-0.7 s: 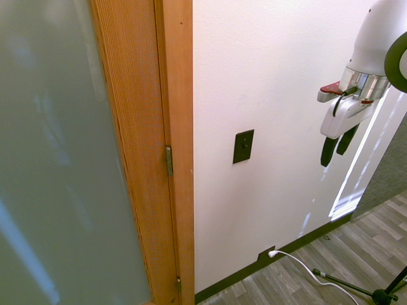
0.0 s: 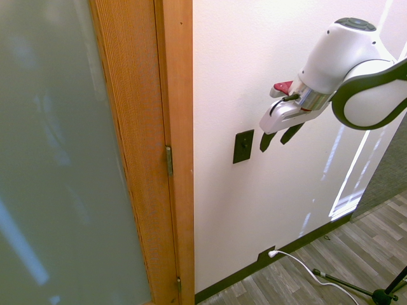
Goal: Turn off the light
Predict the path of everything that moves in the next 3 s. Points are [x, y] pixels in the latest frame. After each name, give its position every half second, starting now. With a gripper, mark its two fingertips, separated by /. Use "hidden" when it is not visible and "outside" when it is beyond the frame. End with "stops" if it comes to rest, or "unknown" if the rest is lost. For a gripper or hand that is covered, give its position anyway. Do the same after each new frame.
robot gripper with black fingers: [263, 151]/[282, 144] [253, 151]/[272, 145] [244, 150]/[262, 145] [237, 150]/[254, 147] [237, 152]/[252, 149] [237, 154]/[251, 151] [237, 155]/[250, 152]

